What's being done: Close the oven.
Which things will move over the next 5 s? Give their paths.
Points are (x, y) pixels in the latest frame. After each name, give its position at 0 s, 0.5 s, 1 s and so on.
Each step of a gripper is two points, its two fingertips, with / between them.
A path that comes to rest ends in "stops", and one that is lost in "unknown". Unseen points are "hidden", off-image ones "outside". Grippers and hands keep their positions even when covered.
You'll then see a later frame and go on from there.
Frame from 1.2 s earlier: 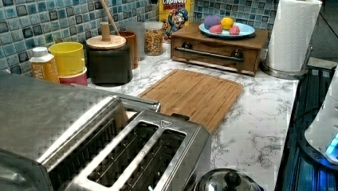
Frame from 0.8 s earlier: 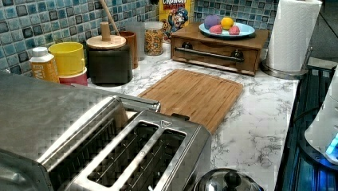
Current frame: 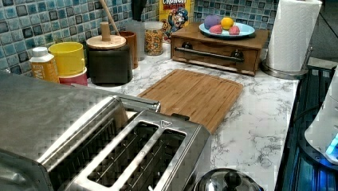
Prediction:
toaster oven door with handle: (99, 116) (99, 116) (99, 116) (99, 116) (99, 116) (99, 116) (99, 115) (99, 114) (98, 112) (95, 107) (88, 101)
black robot gripper: (136, 21)/(139, 21) (131, 33)/(134, 32) (133, 51)/(137, 50) (132, 81)/(135, 79) (125, 95)/(128, 93) (119, 100)/(122, 98) (116, 101)/(119, 99) (115, 99)/(118, 97) (114, 96)/(117, 94) (108, 90)/(111, 88) (89, 82)/(93, 80)

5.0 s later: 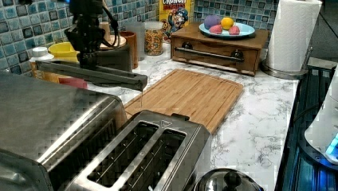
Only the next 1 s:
toaster oven door with handle: (88, 101) (71, 99) (71, 100)
black robot gripper: (89, 82)/(93, 80) (62, 84)/(66, 82) (58, 72)/(62, 70)

